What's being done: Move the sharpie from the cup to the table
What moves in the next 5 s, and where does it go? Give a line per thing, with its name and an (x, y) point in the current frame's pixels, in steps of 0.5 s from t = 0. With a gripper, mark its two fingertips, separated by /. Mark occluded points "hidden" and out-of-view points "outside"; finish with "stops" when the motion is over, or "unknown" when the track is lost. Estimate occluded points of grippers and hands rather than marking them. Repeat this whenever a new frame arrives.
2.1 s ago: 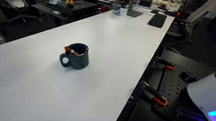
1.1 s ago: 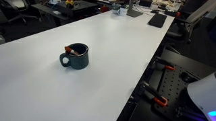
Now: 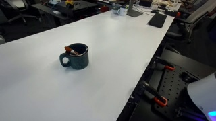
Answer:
gripper: outside outside/(82, 5) outside/(82, 10) (88, 10)/(66, 24) (88, 10)/(66, 24) (78, 19)/(56, 33) (72, 24)/(51, 37) (72, 26)/(53, 39) (77, 31)/(59, 44) (78, 32)/(60, 44) (77, 35)/(60, 47)

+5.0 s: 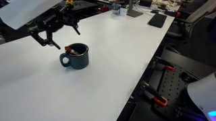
gripper: (77, 35)/(60, 47) (78, 35)/(60, 48) (78, 39)/(62, 52) (77, 39)/(61, 52) (76, 44)/(67, 51) (73, 47)/(71, 48) (77, 43)/(66, 51) (77, 38)/(61, 50) (76, 40)/(64, 49) (72, 44)/(68, 47) (72, 44)/(69, 46)

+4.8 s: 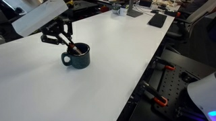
marker with red-brown cap: (78, 51) (76, 50) (68, 40) (61, 27) (64, 19) (71, 21) (78, 29) (86, 36) (90, 41) (91, 43) (94, 47)
gripper: (72, 44)/(69, 46) (71, 42)/(68, 45) (61, 29)/(58, 31) (53, 16)/(49, 17) (57, 5)/(53, 7) (66, 8)/(63, 9) (75, 18)/(72, 20) (82, 29)/(79, 30) (87, 33)/(84, 34) (87, 35)/(85, 36) (89, 34)/(83, 38)

